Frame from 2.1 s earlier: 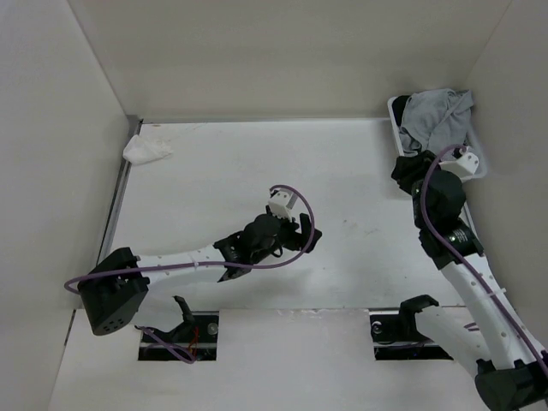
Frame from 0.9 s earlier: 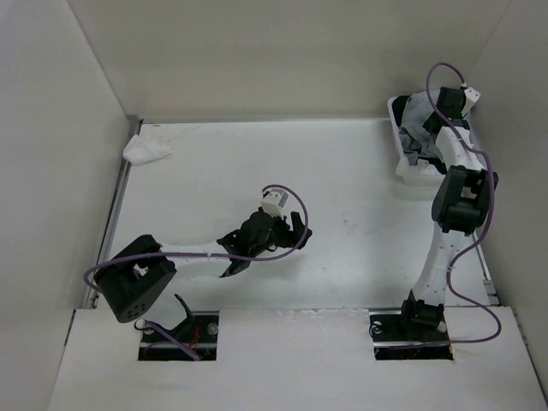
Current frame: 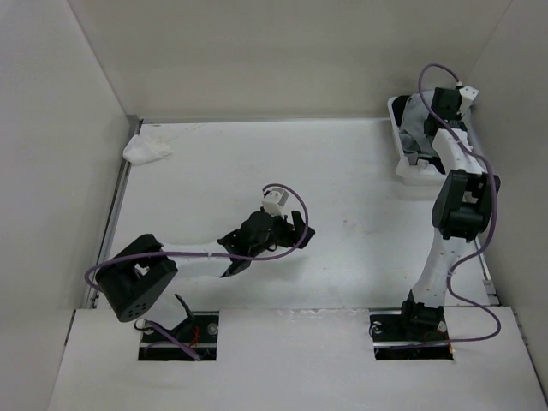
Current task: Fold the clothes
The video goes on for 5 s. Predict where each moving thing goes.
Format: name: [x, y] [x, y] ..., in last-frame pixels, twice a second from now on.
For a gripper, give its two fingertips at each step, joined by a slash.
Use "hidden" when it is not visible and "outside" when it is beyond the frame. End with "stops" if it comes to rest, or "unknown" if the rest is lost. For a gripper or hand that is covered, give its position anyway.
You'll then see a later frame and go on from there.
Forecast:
gray tank top: [434, 122] [381, 154] [308, 198] [306, 214] [306, 203] [305, 203] [303, 204] [331, 201] [310, 227] [272, 207] [278, 208]
robot's left gripper: [294, 225]/[314, 231] [287, 216]/[307, 220] [234, 186]/[254, 182] [225, 201]/[241, 192] [269, 253]/[287, 257] [291, 253]/[296, 255] [277, 239]/[280, 240] [265, 210]/[268, 211] [279, 240]/[283, 242] [240, 218]/[256, 218] [212, 207]/[227, 200]
robot's right gripper: [443, 132]/[443, 132] [423, 69]/[423, 69] [393, 59]/[393, 59] [302, 134]/[302, 134] [336, 143]/[337, 143] [331, 196]/[342, 203] [323, 192]/[323, 192] [352, 145]/[352, 145] [313, 175]/[313, 175] [292, 167]/[292, 167] [314, 168]/[314, 168]

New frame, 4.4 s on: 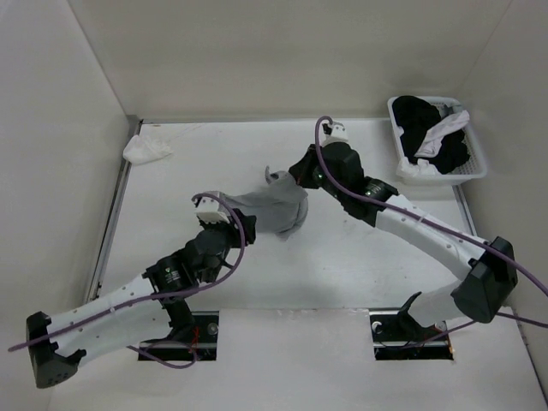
gray tank top: [271, 207] [277, 208] [283, 209] [283, 208] [288, 205] [302, 223] [269, 196] [264, 194] [264, 194] [266, 196] [269, 200]
robot's left gripper: [236, 216]/[253, 215] [213, 206]/[227, 199] [220, 192]/[230, 187] [225, 191]/[228, 190] [199, 167]/[201, 166] [199, 201]/[201, 200] [212, 222]/[214, 221] [207, 231]/[209, 230] [210, 231]/[212, 230] [213, 224]/[215, 223] [197, 219]/[199, 217]
robot's right gripper: [291, 168]/[291, 168] [315, 169]/[315, 169] [318, 167]/[318, 167] [317, 167]/[317, 167] [336, 168]/[336, 168] [345, 142]/[345, 142] [294, 125]/[304, 128] [327, 219]/[338, 223] [326, 222]/[334, 227] [337, 207]/[337, 207] [317, 262]/[334, 260]

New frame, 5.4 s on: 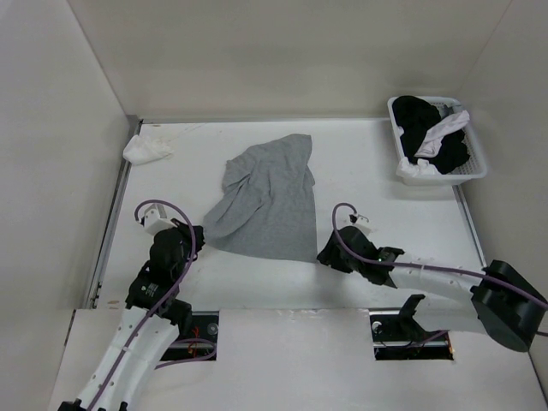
gray tank top: [270, 201] [270, 201] [270, 201] [276, 197] [286, 192] [282, 196] [277, 170] [273, 125] [259, 128] [255, 198] [251, 210]
robot's left gripper: [198, 228]/[200, 227] [198, 229]/[200, 228] [199, 227]/[201, 225] [203, 229]/[205, 228] [172, 169]/[174, 167] [76, 94]/[78, 93] [164, 93]/[166, 91] [115, 7]/[117, 4] [151, 137]/[153, 135] [165, 224]/[167, 222] [162, 221]/[164, 219]
robot's right gripper: [318, 257]/[329, 261] [312, 256]/[316, 258] [311, 256]/[311, 256] [348, 238]/[348, 238] [379, 178]/[379, 178] [448, 88]/[448, 88] [387, 53]/[387, 53] outside [357, 141]/[357, 141] [346, 253]/[346, 253] [336, 231]/[336, 231]

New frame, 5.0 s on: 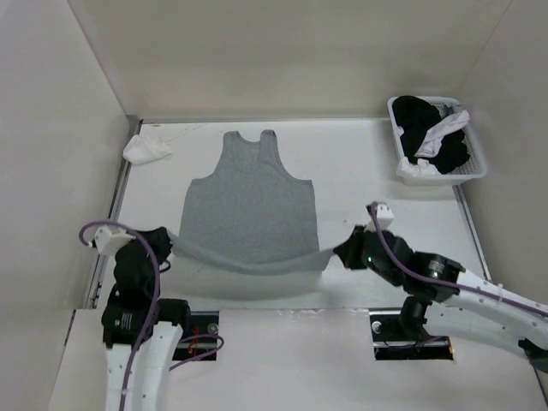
gray tank top: [251, 211] [250, 189] [250, 174] [250, 176] [250, 176] [250, 176] [250, 176] [250, 176] [251, 177] [251, 179] [256, 196]
robot's left gripper: [161, 229]/[163, 227] [157, 164]/[158, 162] [166, 136]/[172, 126] [187, 196]/[194, 188] [184, 230]/[191, 218] [185, 223]/[189, 214] [188, 222]/[189, 219] [185, 223]/[189, 214] [186, 222]/[189, 216] [186, 215]/[187, 213] [170, 178]/[171, 177]
robot's right gripper: [335, 247]/[335, 247] [332, 142]/[332, 142] [311, 114]/[319, 118] [320, 180]/[325, 182] [320, 202]/[329, 206] [318, 204]/[325, 208] [318, 203]/[322, 205] [318, 203]/[320, 204] [317, 202]/[320, 204] [318, 203]/[318, 203] [344, 189]/[344, 189]

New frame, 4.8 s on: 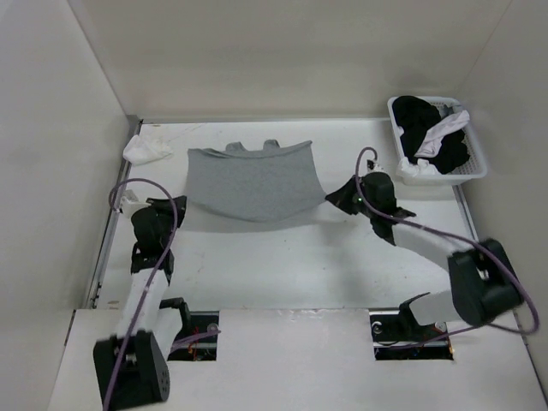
gray tank top: [254, 182] [259, 225] [266, 243] [274, 214] [273, 197] [273, 215] [277, 222] [277, 222] [283, 223] [283, 223] [272, 224]
robot's left gripper: [182, 197]/[182, 196] [156, 177]/[157, 176] [182, 194]/[183, 192] [200, 162]/[201, 160] [198, 173]/[199, 172] [192, 217]/[193, 215] [196, 237]/[199, 232] [253, 232]/[259, 228] [254, 215]/[259, 213] [251, 211]/[256, 209] [224, 206]/[229, 202]
robot's right gripper: [326, 196]/[326, 196] [384, 196]/[384, 196] [355, 187]/[355, 187] [342, 151]/[342, 151] [349, 173]/[349, 173] [351, 217]/[351, 217] [352, 222]/[363, 230] [336, 217]/[344, 223] [336, 223]/[336, 223] [335, 210]/[335, 210] [254, 215]/[262, 214]

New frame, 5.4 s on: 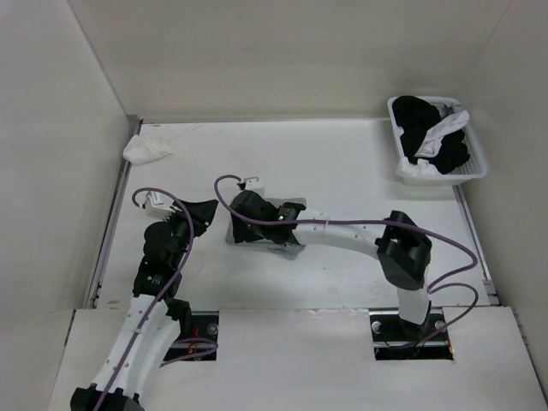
gray tank top: [268, 224] [268, 224] [269, 224] [271, 223] [269, 225] [258, 228] [251, 228] stops
robot's left gripper: [211, 205]/[216, 201] [238, 224]/[245, 220] [238, 234]/[247, 230] [241, 235]/[244, 233] [239, 227]/[242, 226] [225, 244]/[228, 242] [217, 242]/[224, 237] [207, 230]/[224, 221] [167, 236]/[183, 218] [168, 242]/[183, 222] [167, 242]/[182, 223]
robot's right gripper: [236, 232]/[250, 230] [264, 206]/[272, 206] [244, 198]/[253, 197] [249, 200]/[252, 200] [249, 195]/[249, 195] [226, 196]/[226, 196] [239, 207]/[249, 206] [304, 229]/[314, 229] [334, 225]/[351, 228] [338, 221]/[354, 227] [338, 220]/[355, 226]

